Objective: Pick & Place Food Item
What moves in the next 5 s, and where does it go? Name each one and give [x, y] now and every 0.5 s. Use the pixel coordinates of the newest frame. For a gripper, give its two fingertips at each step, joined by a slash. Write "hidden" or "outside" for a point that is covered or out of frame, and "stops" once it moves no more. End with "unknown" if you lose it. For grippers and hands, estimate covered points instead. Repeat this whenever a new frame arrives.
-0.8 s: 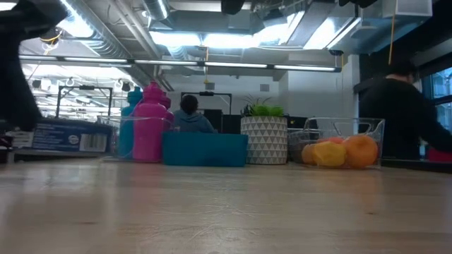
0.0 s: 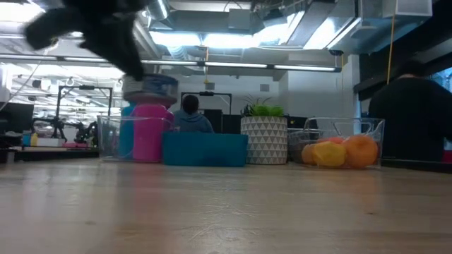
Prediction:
blue food box: [150, 90] [189, 93] [204, 107] [205, 122] [205, 137] [204, 142] hidden hidden hidden hidden hidden
robot's left gripper: [136, 75]/[136, 75] [190, 82]/[190, 82] [206, 95]/[206, 95] [211, 117]/[211, 117] [212, 126]/[212, 126] [213, 126]/[213, 126] [216, 119]/[215, 122] [225, 53]/[228, 53] outside outside [126, 3]/[125, 2]

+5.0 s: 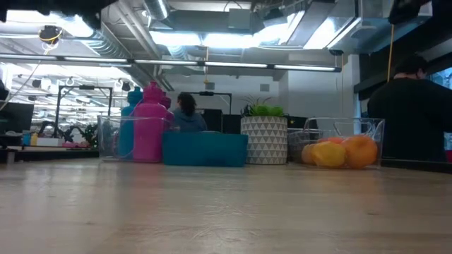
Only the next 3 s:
robot's left gripper: [126, 3]/[125, 2] [112, 10]/[112, 10] [115, 47]/[115, 47] [122, 65]/[122, 65] [128, 71]/[128, 71] stops
robot's right gripper: outside outside [373, 36]/[373, 36] [371, 54]/[371, 55] [363, 61]/[362, 61] stops

